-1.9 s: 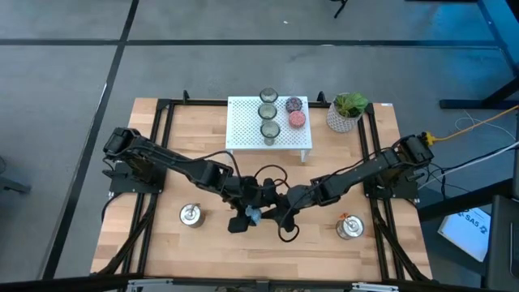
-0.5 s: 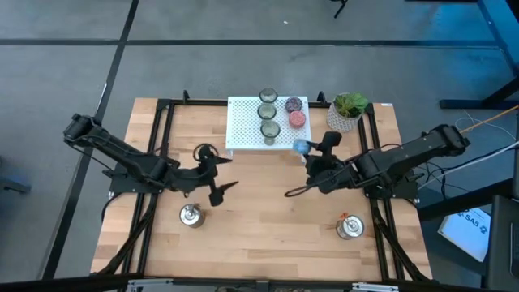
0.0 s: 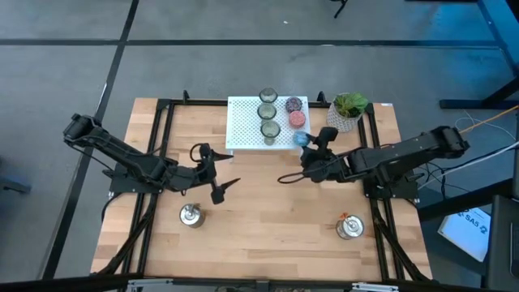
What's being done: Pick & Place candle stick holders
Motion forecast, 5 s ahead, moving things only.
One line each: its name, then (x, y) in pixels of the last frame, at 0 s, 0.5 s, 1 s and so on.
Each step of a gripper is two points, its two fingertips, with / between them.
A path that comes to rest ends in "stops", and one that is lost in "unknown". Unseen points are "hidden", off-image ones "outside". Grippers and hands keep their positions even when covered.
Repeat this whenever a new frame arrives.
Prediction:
light blue round candle: (301, 139) (296, 138) (291, 142) (289, 139) (289, 139) (289, 139) (290, 137) (292, 135) (294, 133) stops
robot's right gripper: (303, 144)/(307, 136) (298, 145)/(301, 136) (295, 150)/(301, 137) (295, 148)/(303, 135) (290, 155)/(298, 141) (278, 152)/(281, 146) (281, 142)/(281, 141) (286, 143)/(286, 142) (293, 143)/(294, 142) (310, 140)/(310, 139) (317, 127)/(317, 126)

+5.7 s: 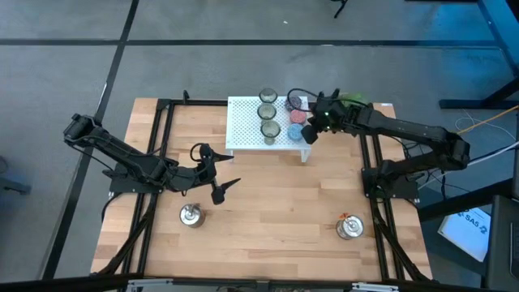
robot's left gripper: (234, 157)/(241, 178) (234, 157)/(241, 178) (234, 157)/(241, 178) (234, 158)/(241, 178) (237, 163)/(241, 184) (237, 164)/(242, 185) (236, 174)/(239, 194) (232, 187)/(232, 209) (235, 190)/(235, 211) (234, 182)/(236, 204) (234, 182)/(235, 204)
robot's right gripper: (308, 120)/(309, 119) (304, 120)/(304, 119) (314, 125)/(315, 124) (320, 154)/(320, 153) (314, 193)/(313, 192) (318, 206)/(317, 205) (317, 205)/(316, 204) (317, 205)/(316, 204) (316, 209)/(314, 206) (306, 191)/(306, 188) (314, 181)/(314, 177)

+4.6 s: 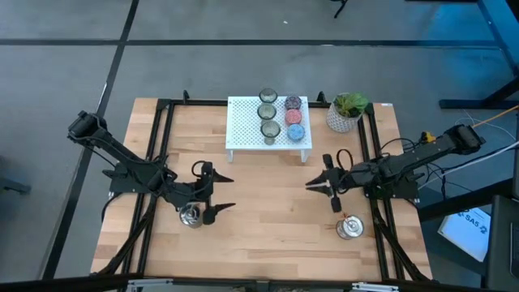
robot's left gripper: (234, 182)/(236, 203) (234, 182)/(235, 203) (234, 181)/(236, 203) (234, 181)/(236, 203) (234, 181)/(236, 203) (234, 179)/(236, 201) (233, 177)/(236, 199) (233, 177)/(236, 199) (232, 178)/(235, 199) (232, 175)/(236, 196) (235, 177)/(240, 191)
robot's right gripper: (306, 189)/(306, 185) (316, 179)/(316, 176) (319, 178)/(319, 175) (318, 176)/(318, 173) (319, 183)/(319, 180) (319, 182)/(319, 178) (319, 180)/(318, 177) (318, 175)/(318, 172) stops

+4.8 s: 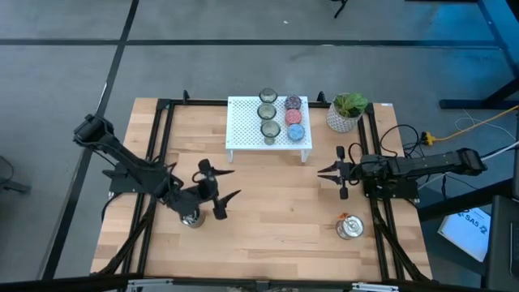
robot's left gripper: (235, 172)/(241, 190) (232, 184)/(235, 190) (238, 184)/(240, 187) (230, 194)/(230, 194) (227, 205)/(227, 205) (237, 191)/(238, 204) (238, 184)/(241, 202) (236, 181)/(240, 198) (228, 174)/(233, 191) (226, 175)/(230, 196) (203, 182)/(209, 203)

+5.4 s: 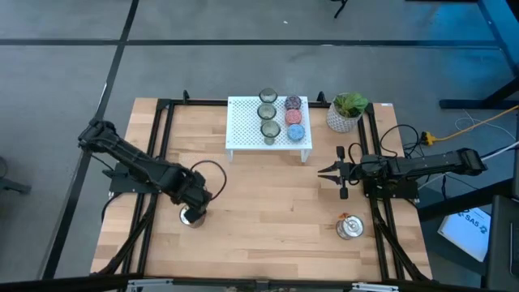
robot's left gripper: (180, 194)/(193, 212) (183, 203)/(193, 222) (186, 204)/(196, 223) (185, 208)/(195, 227) (188, 201)/(197, 219) (196, 203)/(205, 221) (200, 205)/(210, 222) (197, 205)/(205, 224) (197, 206)/(202, 226) (195, 208)/(200, 229) (193, 209)/(198, 227)

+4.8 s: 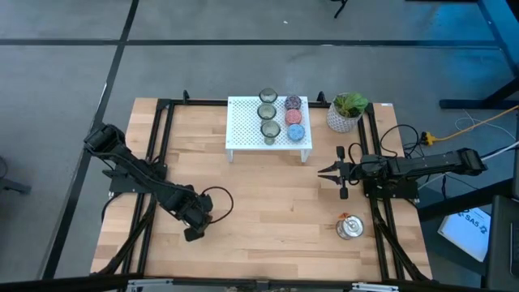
candle jar with silver lid: (192, 215) (192, 214) (193, 211) hidden hidden hidden (244, 116) (242, 108) stops
robot's left gripper: (195, 208)/(199, 228) (192, 210)/(196, 228) (193, 198)/(199, 217) (199, 175)/(207, 194) (210, 149)/(219, 166) (228, 123)/(237, 138) (241, 102)/(252, 115) (235, 98)/(245, 111) (237, 101)/(247, 114) stops

